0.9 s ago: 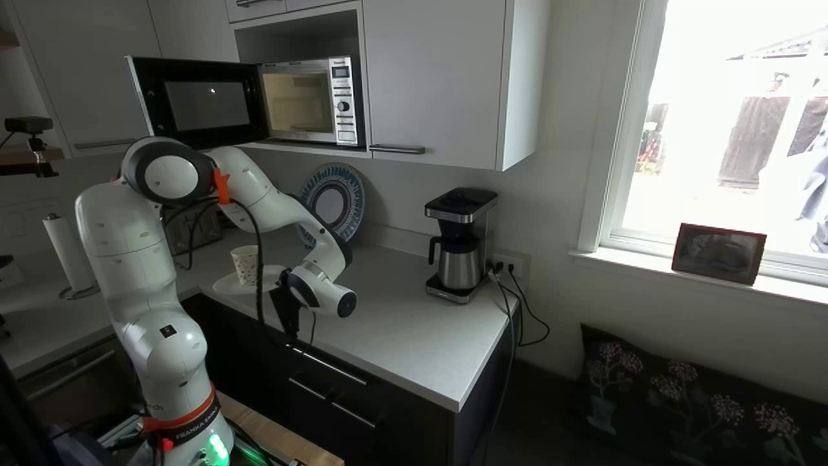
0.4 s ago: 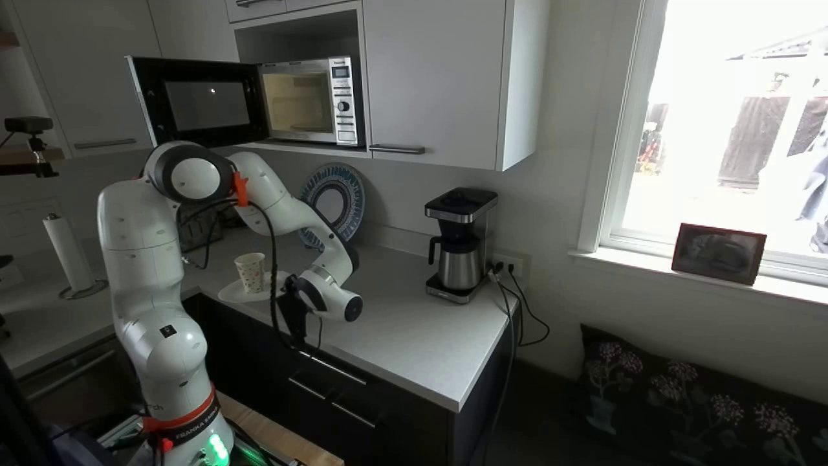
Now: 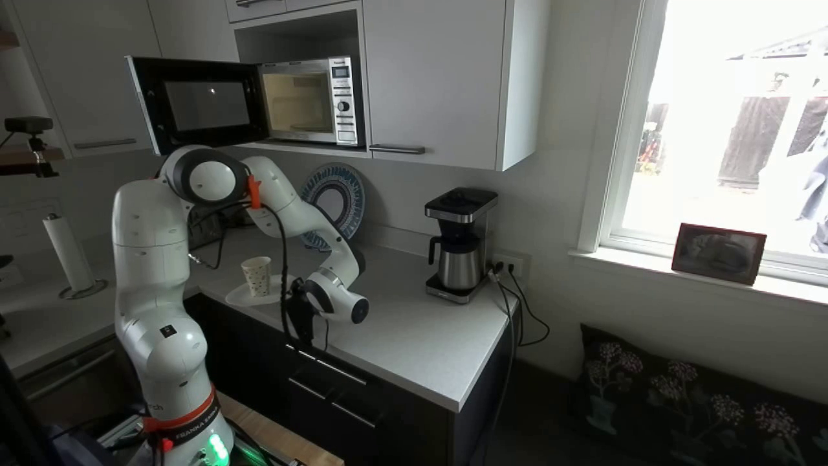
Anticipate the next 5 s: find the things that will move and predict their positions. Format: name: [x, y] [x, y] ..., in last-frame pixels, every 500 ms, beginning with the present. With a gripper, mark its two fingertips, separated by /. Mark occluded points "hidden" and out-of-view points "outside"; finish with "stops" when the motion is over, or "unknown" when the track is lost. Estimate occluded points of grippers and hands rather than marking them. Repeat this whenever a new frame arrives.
white plate: [260, 291] [269, 295] [272, 298] [272, 299] [272, 299] [272, 299] [273, 301] stops
patterned paper cup: [257, 276] [265, 281] [268, 283] [268, 285] stops
gripper: [289, 294]/[289, 294] [296, 298]/[296, 298] [299, 300]/[299, 300] [299, 301]/[299, 301] [299, 302]/[299, 301] [299, 302]/[299, 302] [299, 302]/[299, 302] [299, 303]/[298, 300] [300, 305]/[296, 297] [302, 307]/[295, 289] [307, 306]/[298, 284]

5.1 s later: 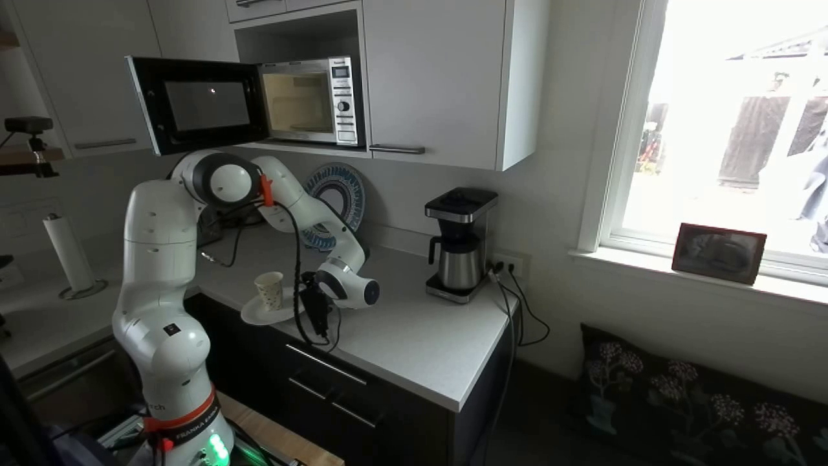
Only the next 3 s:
gripper: [309, 306]/[299, 284] [320, 307]/[307, 286] [322, 306]/[308, 286] [325, 302]/[310, 283] [330, 278]/[310, 262] [321, 259]/[297, 243] [312, 245]/[286, 231]

